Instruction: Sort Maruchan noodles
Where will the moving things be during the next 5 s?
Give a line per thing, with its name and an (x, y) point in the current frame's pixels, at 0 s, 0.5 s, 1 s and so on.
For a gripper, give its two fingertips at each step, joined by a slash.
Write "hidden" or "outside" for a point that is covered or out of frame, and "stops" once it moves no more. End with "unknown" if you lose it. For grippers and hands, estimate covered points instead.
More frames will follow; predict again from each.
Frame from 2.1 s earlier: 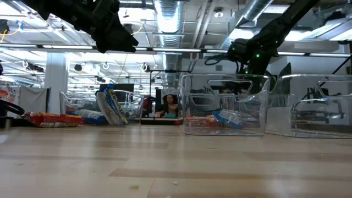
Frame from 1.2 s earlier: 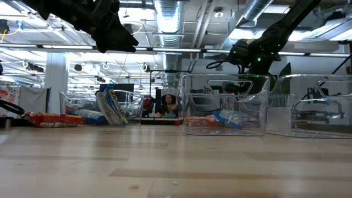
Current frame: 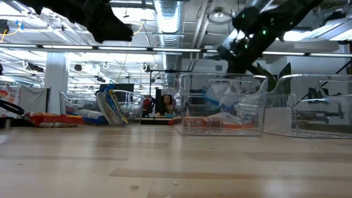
blue ramen packet: (222, 96) (186, 68) (141, 67) (131, 87) (127, 95) stops
robot's left gripper: (131, 39)/(132, 35) (110, 18)/(111, 12) (108, 15)/(108, 8) (108, 17)/(108, 10) (108, 18)/(108, 10) (107, 21)/(107, 12) (109, 19)/(107, 10) (124, 27)/(122, 19) (124, 27)/(122, 19) (124, 26)/(121, 17) (117, 22)/(108, 7)
robot's right gripper: (221, 79)/(221, 79) (190, 53)/(190, 53) (147, 51)/(147, 51) (131, 63)/(134, 66) (144, 48)/(151, 55) (170, 53)/(177, 56) (212, 55)/(218, 60) (221, 28)/(223, 37) stops

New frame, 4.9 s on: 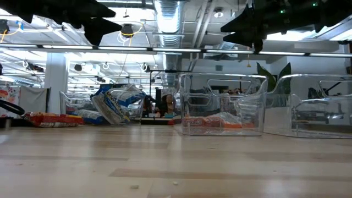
orange chicken ramen packet: hidden hidden hidden hidden hidden hidden hidden (56, 124) (56, 124) (58, 123) (68, 117)
robot's left gripper: (121, 28)/(115, 16) outside outside outside outside outside (67, 120)/(67, 120) (60, 88)/(53, 89) (49, 90)/(12, 101) (62, 110)/(29, 125) (65, 113)/(59, 117)
robot's right gripper: (221, 29)/(223, 39) (221, 29)/(223, 39) (221, 32)/(223, 41) (221, 33)/(223, 42) (221, 34)/(224, 43) (221, 34)/(224, 43) (221, 36)/(224, 45) stops

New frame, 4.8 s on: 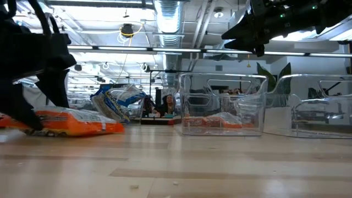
orange chicken ramen packet: (61, 122) (78, 108) (87, 78) (72, 105) (70, 124) (70, 124) (72, 124) (84, 113) (116, 74) (177, 59) (208, 94)
robot's left gripper: (67, 112)/(42, 127) (70, 96)/(70, 96) (90, 49)/(90, 49) (103, 40)/(103, 40) (87, 53)/(82, 53) (79, 94)/(71, 91) (68, 120)/(67, 114) (67, 127)/(66, 127) (114, 61)/(114, 61) (175, 52)/(175, 52) (200, 61)/(203, 59)

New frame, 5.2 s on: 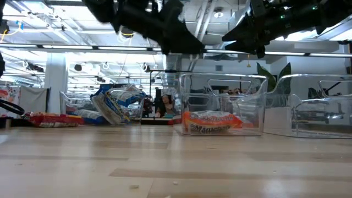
orange chicken ramen packet: (229, 120) (229, 120) (229, 120) (229, 120) (229, 120) (229, 120) (229, 120) (230, 116) (214, 81) (205, 66) (214, 92)
robot's left gripper: (199, 53)/(203, 50) (162, 8)/outside (122, 23)/(117, 14) (117, 11)/(112, 2) (118, 17)/(113, 9) (118, 18)/(113, 9) (118, 18)/(113, 9) (118, 18)/(113, 9) stops
robot's right gripper: (222, 39)/(225, 48) (222, 39)/(225, 48) (222, 39)/(225, 48) (216, 45)/(223, 54) (207, 80)/(218, 81) (214, 108)/(225, 108) (217, 119)/(227, 119) (224, 114)/(224, 114) (213, 70)/(213, 70) (204, 46)/(204, 46) (215, 72)/(216, 72)

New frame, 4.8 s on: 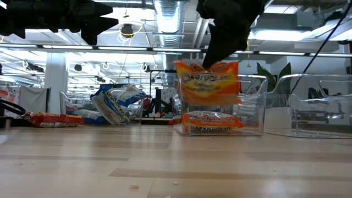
orange chicken ramen packet: (209, 83) (221, 106) stops
orange chicken ramen packet: hidden hidden hidden hidden hidden hidden hidden hidden (351, 145) (331, 142) (323, 141)
robot's right gripper: (205, 67)/(206, 68) (219, 65)/(220, 66) (248, 54)/(249, 53) (270, 57)/(270, 57) outside/(246, 6) (331, 36)/(311, 58) outside outside outside (307, 61)/(307, 61) (269, 39)/(263, 48)

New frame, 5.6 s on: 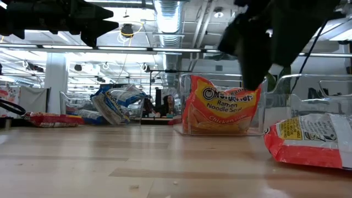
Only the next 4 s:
orange chicken ramen packet: (323, 141) (332, 144) (327, 140) (273, 92) (250, 95) (227, 98) (207, 102) (206, 107) (206, 107)
robot's left gripper: (118, 25)/(113, 16) (118, 25)/(113, 16) (118, 25)/(113, 16) (118, 25)/(113, 16) (118, 24)/(113, 15) (118, 25)/(113, 16) (118, 25)/(113, 16) (118, 29)/(113, 21) (117, 41)/(115, 34)
robot's right gripper: (289, 64)/(257, 88) (332, 156)/(286, 152) (281, 147)/(279, 147) (227, 42)/(227, 42) outside (198, 56)/(198, 56) (197, 74)/(198, 72) (213, 59)/(214, 58) (215, 32)/(218, 38)

